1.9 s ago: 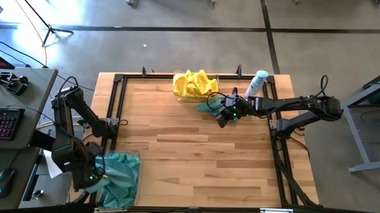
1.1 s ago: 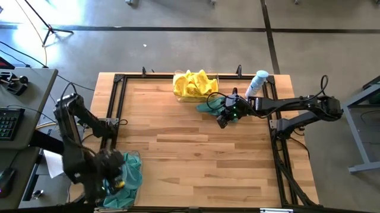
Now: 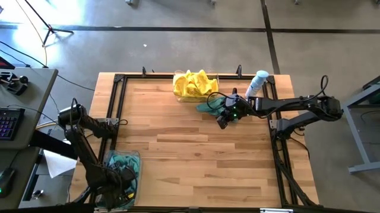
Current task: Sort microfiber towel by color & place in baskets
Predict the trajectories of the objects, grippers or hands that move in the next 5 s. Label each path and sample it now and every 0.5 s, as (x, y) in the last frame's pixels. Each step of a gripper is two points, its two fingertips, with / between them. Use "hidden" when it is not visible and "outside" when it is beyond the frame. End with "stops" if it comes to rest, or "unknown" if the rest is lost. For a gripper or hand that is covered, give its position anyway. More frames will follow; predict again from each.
teal microfiber towel: (217, 109) (217, 109) (217, 109) (217, 109) (217, 109) (217, 109) (217, 109) (217, 109) (218, 110) (219, 115) (213, 116)
robot's left gripper: (128, 181)/(128, 182) (127, 179)/(128, 183) (123, 178)/(125, 181) (119, 175)/(120, 178) (117, 173)/(118, 175) (119, 177)/(120, 179) (115, 175)/(117, 177) (139, 154)/(140, 156) (162, 134)/(164, 137) (174, 121)/(175, 124) (187, 111)/(189, 113)
robot's right gripper: (215, 118)/(215, 118) (215, 119)/(215, 119) (215, 119)/(215, 119) (216, 119)/(216, 119) (216, 119)/(216, 119) (216, 119)/(216, 119) (216, 119)/(216, 119) (222, 118)/(222, 118) (225, 110)/(229, 106) (225, 121)/(227, 118) (223, 115)/(223, 114)

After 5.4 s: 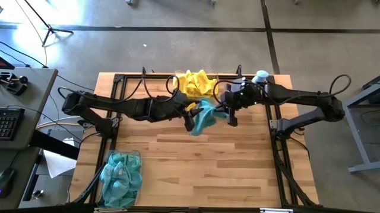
teal microfiber towel: (205, 115) (202, 115) (201, 115) (197, 116) (175, 122) (148, 149) (138, 160) (128, 172) (122, 177) stops
robot's left gripper: (200, 103)/(203, 109) (207, 105)/(211, 113) (206, 104)/(209, 111) (199, 109)/(199, 109) (178, 115)/(178, 115) (155, 142)/(155, 142) (128, 158)/(128, 158) (125, 172)/(125, 172) (127, 180)/(127, 180) (129, 177)/(130, 178) (124, 175)/(127, 180)
robot's right gripper: (215, 110)/(215, 110) (208, 108)/(208, 108) (208, 108)/(208, 108) (207, 106)/(207, 104) (208, 109)/(209, 106) (208, 112)/(209, 109) (199, 130)/(200, 128) (193, 136)/(194, 133) stops

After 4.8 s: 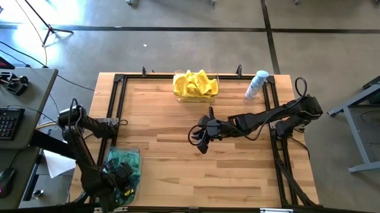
robot's left gripper: (127, 175)/(129, 179) (119, 177)/(121, 181) (116, 175)/(118, 180) (109, 174)/(111, 179) (112, 172)/(113, 177) (117, 174)/(118, 179) (116, 174)/(117, 179) (120, 167)/(121, 172) (127, 170)/(128, 175) (128, 172)/(129, 177) (136, 163)/(136, 169)

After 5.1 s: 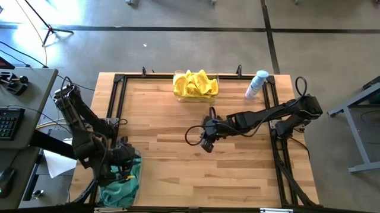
robot's left gripper: (139, 160)/(140, 164) (152, 145)/(152, 145) (166, 131)/(166, 131) (166, 117)/(166, 117) (157, 118)/(157, 118) (152, 119)/(152, 119) (150, 122)/(150, 122) stops
robot's right gripper: (200, 137)/(201, 135) (211, 137)/(211, 137) (216, 128)/(216, 128) (218, 121)/(218, 121) (216, 116)/(216, 116) (215, 113)/(215, 113) (215, 113)/(215, 113) (216, 113)/(216, 113) (215, 120)/(215, 120) (224, 125)/(224, 125) (237, 125)/(237, 125)

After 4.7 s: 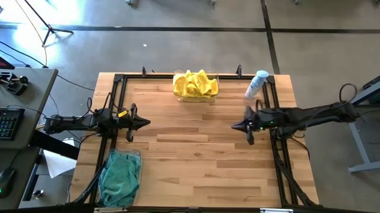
robot's right gripper: (230, 127)/(230, 127) (239, 125)/(239, 125) (240, 131)/(240, 131) stops

